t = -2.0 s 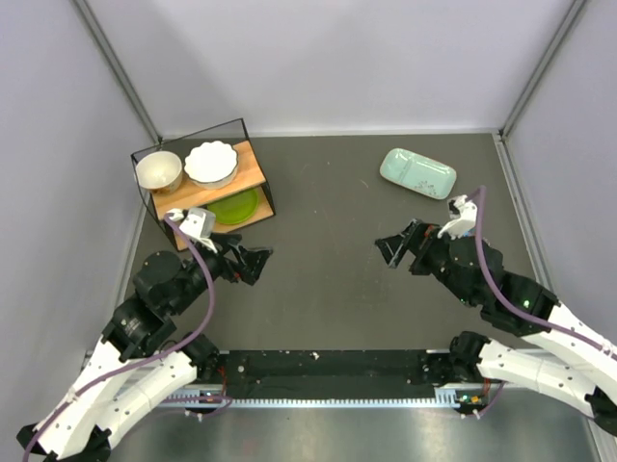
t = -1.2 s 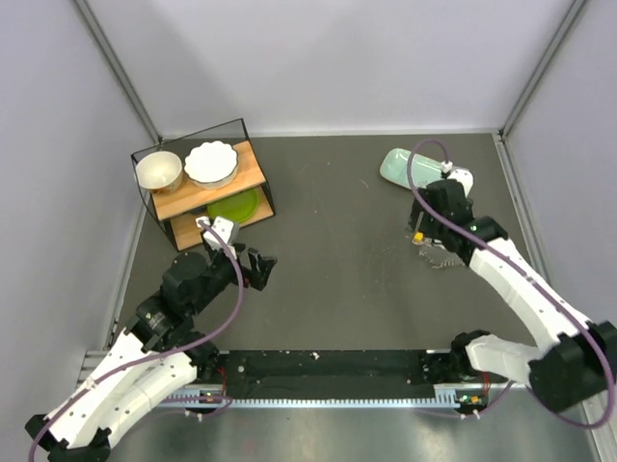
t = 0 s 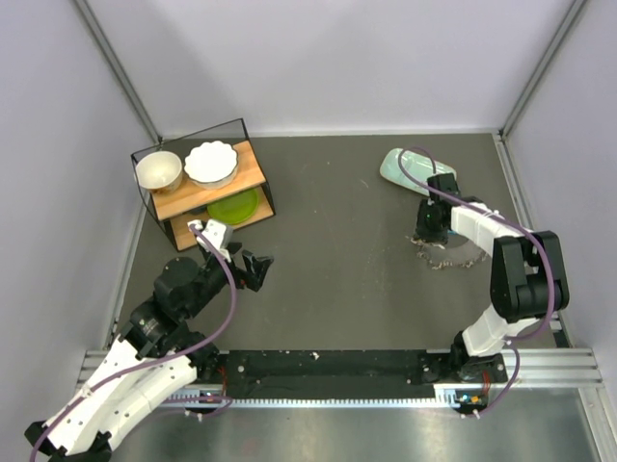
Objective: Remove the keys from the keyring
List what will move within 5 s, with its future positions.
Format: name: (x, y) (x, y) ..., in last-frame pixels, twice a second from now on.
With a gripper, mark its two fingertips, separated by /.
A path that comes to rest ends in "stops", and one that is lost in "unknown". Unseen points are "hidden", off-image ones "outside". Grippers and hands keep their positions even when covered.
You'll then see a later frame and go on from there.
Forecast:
large metal keyring with blue handle: (452, 247) (447, 246) (411, 260) (374, 274) (360, 281) (359, 283) (359, 281) (350, 253) (332, 217) (334, 230) (334, 234)
yellow-headed key: (416, 237) hidden hidden (347, 295) (346, 300) (344, 304) (342, 306) (331, 291) (315, 261) (317, 271) (319, 275)
black key tag: hidden hidden hidden hidden hidden hidden hidden (342, 266) (325, 236) (324, 246) (323, 251)
robot's left gripper: (241, 244)/(271, 257) (240, 244)/(269, 257) (242, 250)/(270, 257) (276, 261)/(299, 262) (314, 260)/(333, 263) (341, 263)/(354, 264) (355, 275)/(357, 275) (346, 243)/(346, 243) (318, 229)/(318, 229) (320, 240)/(320, 240) (318, 242)/(318, 242)
robot's right gripper: (417, 239)/(426, 241) (417, 246)/(417, 246) (361, 271)/(361, 271) (360, 295)/(360, 295) (354, 299)/(354, 299) (354, 303)/(354, 303) (355, 303)/(355, 303) (351, 280)/(365, 266) (347, 280)/(354, 261) (337, 284)/(339, 249) (325, 277)/(327, 243)

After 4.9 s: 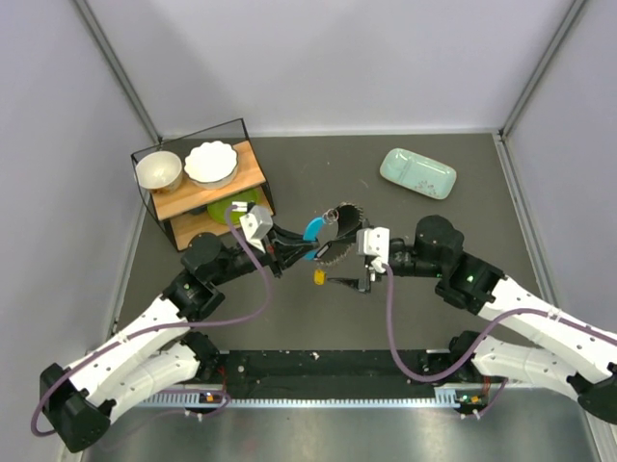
large metal keyring with blue handle: (335, 234) (333, 234) (328, 231) (316, 224) (311, 218) (309, 216) (308, 212) (302, 201) (306, 209) (305, 211) (308, 217)
yellow-headed key: (319, 275) (318, 277) (315, 278) (310, 266) (312, 267) (311, 264) (309, 258) (296, 243) (310, 259) (312, 265) (307, 263)
black key tag: (323, 250) (321, 254) (317, 259) (310, 258) (308, 254) (308, 253) (306, 249) (297, 240) (306, 250) (310, 255) (310, 260)
robot's left gripper: (318, 242)/(318, 242) (318, 242)/(318, 242) (313, 236)/(313, 236) (304, 234)/(304, 234) (300, 230)/(300, 230) (298, 227)/(298, 227) (298, 223)/(298, 223) (290, 210)/(290, 210) (293, 220)/(293, 220) (293, 224)/(293, 224) (296, 230)/(296, 230)
robot's right gripper: (328, 277)/(330, 243) (316, 274)/(317, 246) (314, 265)/(314, 265) (315, 266)/(317, 257) (310, 254)/(317, 242) (308, 250)/(308, 250) (310, 249)/(310, 249) (303, 264)/(307, 261) (315, 281)/(327, 266) (322, 270)/(330, 257) (307, 249)/(318, 241)

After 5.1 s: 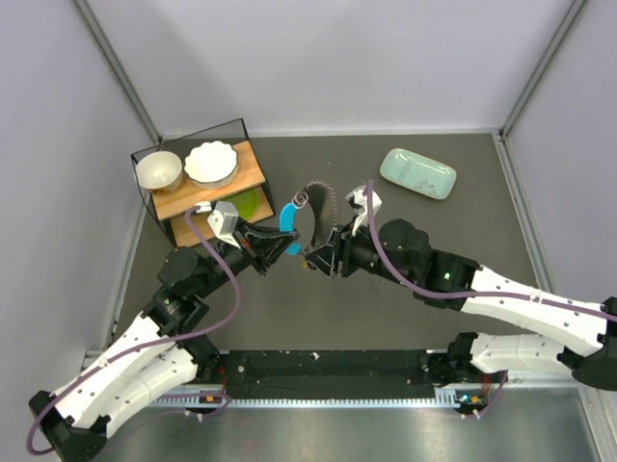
black key tag: (310, 261) (310, 260) (309, 258) (307, 257) (306, 255) (296, 247) (286, 260) (296, 261) (301, 257) (306, 258) (308, 256)
robot's left gripper: (296, 231)/(296, 231) (296, 231)/(296, 231) (296, 230)/(296, 230) (293, 229)/(293, 229) (292, 229)/(292, 229) (288, 225)/(288, 225) stops
robot's right gripper: (306, 254)/(317, 248) (306, 254)/(316, 249) (304, 252)/(313, 249) (300, 248)/(309, 246) (302, 243)/(311, 242) (301, 238)/(301, 238) (296, 260)/(296, 260) (305, 269)/(310, 261) (320, 269)/(330, 254) (309, 268)/(319, 251) (301, 257)/(309, 244)

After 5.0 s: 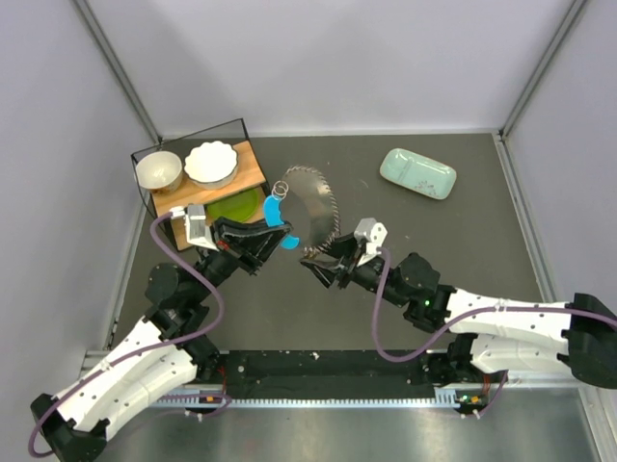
black key tag: (308, 256) (309, 256) (301, 260) (302, 257) (301, 255) (297, 259) stops
robot's right gripper: (301, 257)/(310, 243) (303, 254)/(309, 246) (308, 260)/(317, 247) (309, 268)/(317, 254) (308, 258)/(317, 246) (304, 254)/(313, 242) (297, 256)/(307, 241) (303, 262)/(315, 245) (299, 266)/(312, 251) (296, 255)/(306, 244) (296, 246)/(301, 240)

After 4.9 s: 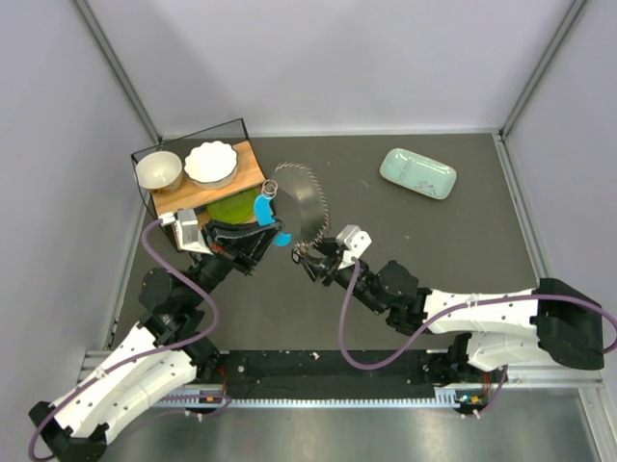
large metal keyring with blue handle: (292, 206) (291, 206) (290, 205) (286, 218) (287, 235) (333, 277) (309, 261) (326, 272) (344, 283) (342, 289) (336, 293)
yellow-headed key: (303, 251) (303, 251) (306, 247) (318, 249) (321, 249) hidden hidden hidden (331, 264) stops
black key tag: (295, 256) (296, 259) (296, 255) (302, 263) (315, 269) (323, 278) (306, 278) hidden hidden hidden (330, 289)
robot's left gripper: (281, 221)/(281, 221) (280, 220)/(280, 220) (279, 220)/(279, 220) (277, 237)/(277, 237) (261, 244)/(272, 247) (260, 243)/(274, 251) (277, 248)/(290, 263) (303, 258)/(309, 278) (308, 262)/(311, 282) (312, 261)/(315, 280) (319, 264)/(321, 281)
robot's right gripper: (294, 249)/(303, 238) (293, 250)/(301, 240) (300, 244)/(300, 244) (316, 257)/(316, 257) (323, 246)/(323, 245) (327, 247)/(327, 247) (327, 251)/(327, 251) (327, 263)/(327, 262) stops

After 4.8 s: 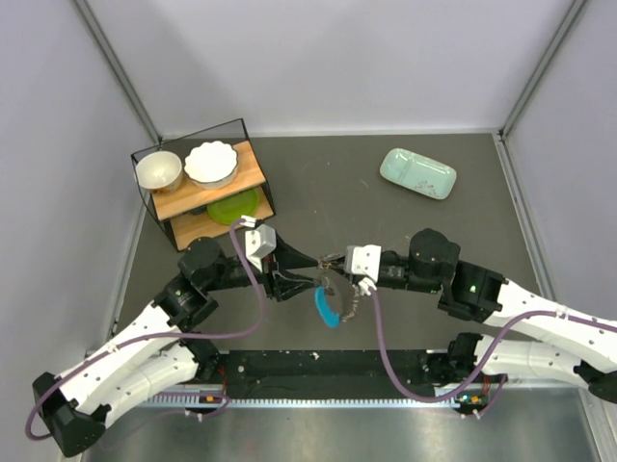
large metal keyring with blue handle: (336, 292) (334, 296) (330, 300) (325, 300) (329, 293) (332, 289) (328, 292) (330, 291) (323, 289) (314, 288) (323, 291)
robot's left gripper: (317, 263)/(320, 281) (320, 265)/(322, 280) (322, 269)/(322, 281) (324, 271)/(324, 277) (324, 274)/(325, 281) (324, 274)/(324, 281) (323, 270)/(324, 278) (320, 265)/(323, 277) (310, 257)/(315, 271) (310, 261)/(315, 276) (314, 265)/(317, 281)

